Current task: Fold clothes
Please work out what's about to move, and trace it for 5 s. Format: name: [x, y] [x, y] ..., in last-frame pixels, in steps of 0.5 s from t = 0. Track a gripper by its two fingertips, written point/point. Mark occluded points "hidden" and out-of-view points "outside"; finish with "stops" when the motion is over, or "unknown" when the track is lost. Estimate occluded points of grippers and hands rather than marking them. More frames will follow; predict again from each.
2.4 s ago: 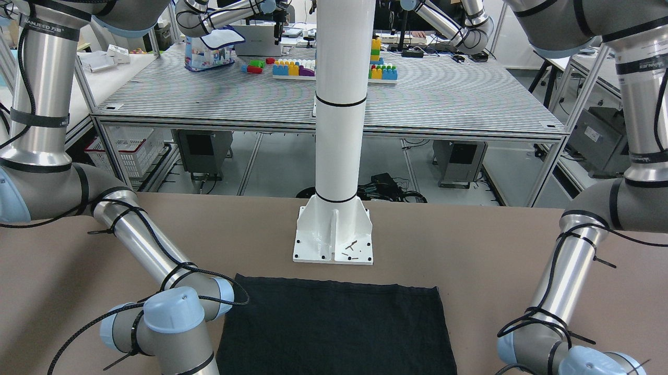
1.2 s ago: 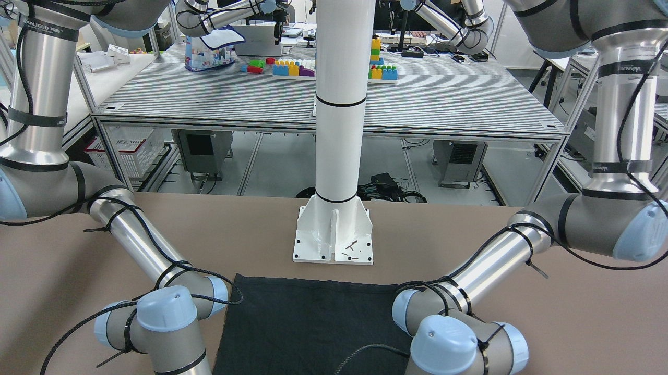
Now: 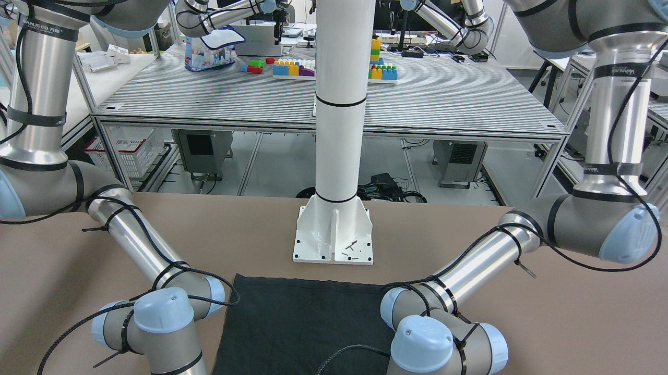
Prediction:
left gripper: outside outside outside [235, 369]/[192, 374] [235, 346]/[195, 354] [236, 314]/[199, 324] [239, 292]/[206, 302] [243, 276]/[214, 284] [252, 276]/[224, 283] [261, 275]/[234, 282] [260, 277]/[233, 285]
right gripper: outside outside outside [444, 374]/[479, 374] [440, 364]/[473, 367] [434, 347]/[465, 356] [430, 341]/[460, 350] [425, 337]/[457, 347] [423, 335]/[455, 345] stops

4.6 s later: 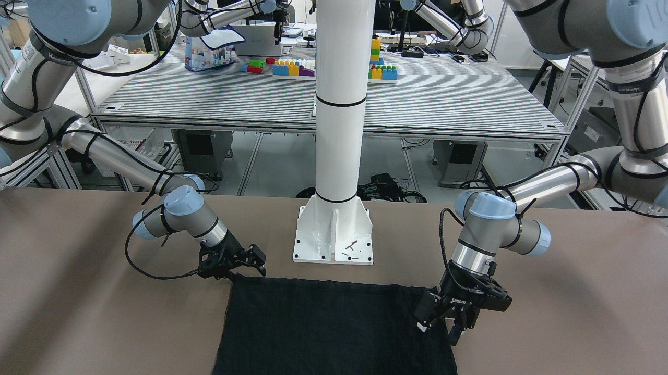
left gripper: [263, 275]/[236, 282] [259, 277]/[233, 285] [254, 280]/[238, 285] [249, 283]/[243, 285] [247, 283]/[244, 284] [247, 282]/[244, 283] [250, 281]/[247, 282] stops
right gripper: [420, 332]/[453, 344] [418, 332]/[452, 345] [417, 332]/[451, 345] [415, 332]/[449, 345] [415, 328]/[449, 340] [416, 321]/[449, 333] [421, 305]/[450, 318] [424, 291]/[450, 305] [419, 291]/[448, 301] stops

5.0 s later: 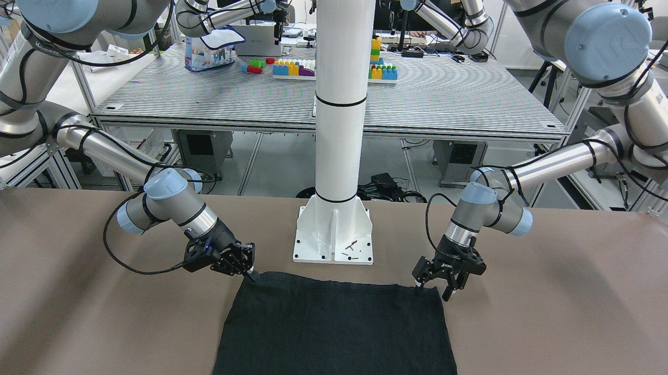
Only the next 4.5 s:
black garment: [335, 330] [335, 330] [335, 330] [335, 329] [334, 327] [334, 321] [335, 300] [334, 306] [332, 316] [331, 324]
left gripper: [255, 280]/[252, 281] [256, 280]/[253, 281] [257, 280]/[254, 281] [258, 274]/[254, 275] [258, 269]/[255, 270] [259, 253]/[256, 254] [260, 211]/[258, 213] [255, 223]/[252, 225] [249, 245]/[246, 248] [244, 261]/[241, 265]
right gripper: [416, 291]/[446, 300] [419, 292]/[446, 300] [421, 292]/[445, 299] [423, 288]/[440, 293] [426, 284]/[435, 287] [427, 269]/[430, 270] [422, 222]/[425, 225] [425, 233]/[427, 236] [428, 255]/[431, 258] [431, 271]/[434, 274]

